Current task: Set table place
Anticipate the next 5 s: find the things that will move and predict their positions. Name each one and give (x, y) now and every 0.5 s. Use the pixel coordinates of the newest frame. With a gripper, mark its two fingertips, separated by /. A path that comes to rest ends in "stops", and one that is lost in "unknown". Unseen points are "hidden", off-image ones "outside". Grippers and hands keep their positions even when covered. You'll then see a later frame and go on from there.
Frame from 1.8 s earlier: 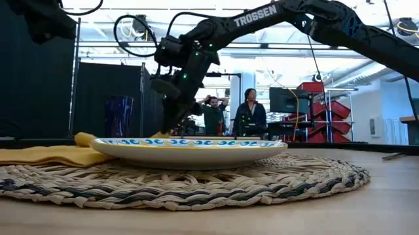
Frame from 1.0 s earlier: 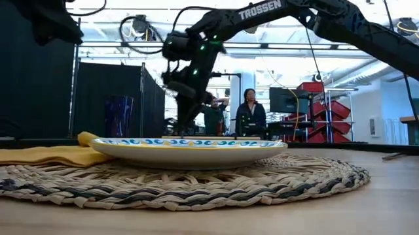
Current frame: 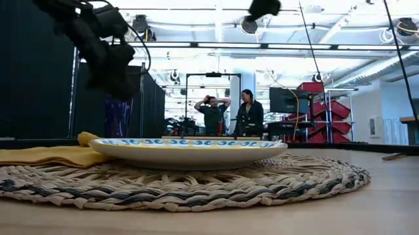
dark blue glass: (118, 121) (118, 121) (118, 121) (118, 121) (120, 121) (120, 121) (121, 121) (124, 121) stops
left gripper: (124, 101)/(131, 95) (85, 110)/(97, 104) (92, 120)/(102, 114) (90, 129)/(103, 125) (90, 137)/(104, 135) (90, 141)/(102, 139) (79, 143)/(86, 140) (84, 144)/(88, 142) (84, 142)/(88, 140) (84, 134)/(88, 132) (77, 135)/(81, 133)
right gripper: (246, 23)/(245, 17) (296, 23)/(296, 12) (301, 31)/(301, 21) stops

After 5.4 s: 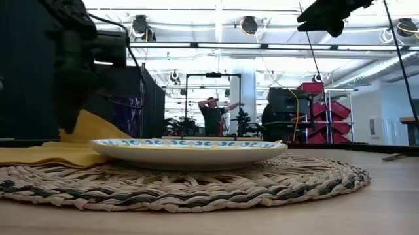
yellow cloth napkin: (70, 145) (70, 145) (69, 145) (66, 148) (64, 150) (63, 151) (63, 151) (61, 151) (59, 152) stops
left gripper: (67, 134)/(71, 132) (57, 136)/(61, 134) (47, 137)/(52, 135) (43, 138)/(48, 136) (51, 124)/(56, 121) (72, 110)/(77, 108) (96, 134)/(103, 132) (73, 136)/(79, 134) (56, 138)/(62, 136) (43, 133)/(54, 132) (51, 133)/(63, 132)
right gripper: (297, 30)/(297, 20) (297, 29)/(297, 20) (296, 29)/(296, 20) (292, 32)/(291, 22) (289, 33)/(288, 23) (288, 32)/(287, 23) (287, 29)/(286, 20) stops

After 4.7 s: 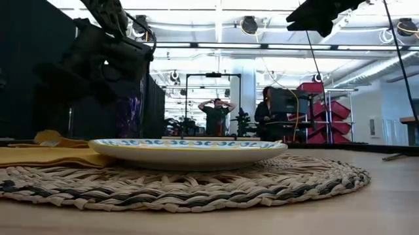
left gripper: (38, 129)/(52, 129) (59, 135)/(71, 135) (80, 142)/(89, 141) (55, 141)/(61, 140) (46, 140)/(52, 138) (90, 98)/(97, 95) (103, 50)/(109, 40) (97, 50)/(102, 42) (91, 51)/(94, 43) (58, 63)/(62, 57) outside
right gripper: (287, 29)/(286, 20) (287, 29)/(286, 19) (287, 29)/(286, 19) (287, 28)/(286, 18) (287, 28)/(286, 18) (277, 35)/(278, 24) (208, 69)/(206, 58) (162, 98)/(156, 86) (117, 126)/(106, 114) (109, 132)/(97, 120) (110, 140)/(97, 127)

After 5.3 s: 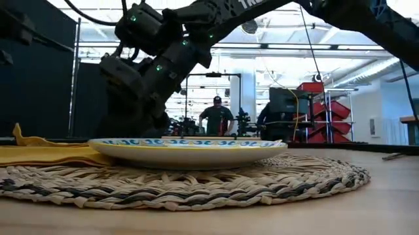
yellow cloth napkin: (54, 153) (54, 153) (54, 153) (54, 153) (62, 153) (63, 153) (62, 152) (62, 151) (64, 146) (69, 138) (78, 132)
white plate with blue and yellow pattern: (188, 153) (188, 153) (188, 153) (188, 153) (200, 154) (202, 154) (199, 154) stops
round woven placemat: (175, 181) (175, 181) (175, 181) (175, 181) (191, 183) (193, 183) (189, 183) (185, 182) (186, 180) stops
left gripper: outside outside outside outside outside outside outside outside (0, 132)/(0, 128) (8, 130)/(10, 126) (32, 119)/(35, 115)
right gripper: (107, 149)/(94, 137) (101, 149)/(88, 138) (101, 150)/(92, 142) (100, 151)/(96, 146) (105, 151)/(101, 148) (106, 151)/(103, 148) (111, 150)/(107, 147) (115, 149)/(112, 146) (118, 142)/(115, 138) (119, 123)/(115, 119) (126, 114)/(122, 110)

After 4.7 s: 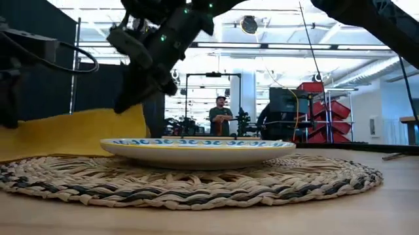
yellow cloth napkin: (72, 135) (82, 130) (92, 128) (103, 129) (103, 129) (105, 130) (104, 133) (102, 137) (96, 139) (90, 139) (86, 139)
left gripper: (13, 129)/(16, 125) (44, 112)/(48, 109) (63, 106)/(67, 103) (69, 108)/(73, 105) (74, 110)/(79, 108) (74, 112)/(79, 110) (74, 120)/(79, 117) (64, 127)/(69, 125) (60, 126)/(66, 124) (60, 123)/(66, 121) (65, 123)/(70, 121)
right gripper: (118, 114)/(115, 110) (130, 113)/(127, 110) (138, 112)/(134, 109) (145, 112)/(141, 108) (141, 116)/(137, 112) (141, 116)/(138, 112) (141, 121)/(138, 118) (143, 118)/(139, 115) (153, 101)/(145, 97) (174, 69)/(166, 63) (187, 53)/(181, 46)

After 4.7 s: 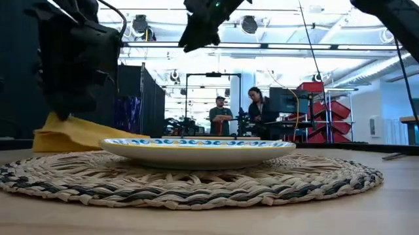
yellow cloth napkin: (88, 138) (85, 139) (82, 140) (80, 142) (66, 143) (51, 145) (43, 146) (43, 146) (48, 145) (52, 144) (52, 145)
left gripper: (62, 121)/(66, 118) (67, 125)/(72, 123) (72, 129)/(77, 127) (78, 133)/(83, 131) (73, 133)/(81, 132) (68, 134)/(78, 132) (82, 129)/(91, 128) (115, 129)/(120, 127) (110, 141)/(118, 139) (99, 131)/(108, 129) (67, 122)/(76, 118)
right gripper: (185, 52)/(179, 46) (188, 53)/(182, 46) (191, 54)/(185, 46) (194, 54)/(189, 46) (213, 35)/(209, 29) (233, 16)/(230, 11) (245, 10)/(242, 4) (245, 24)/(241, 15) (246, 28)/(242, 18) stops

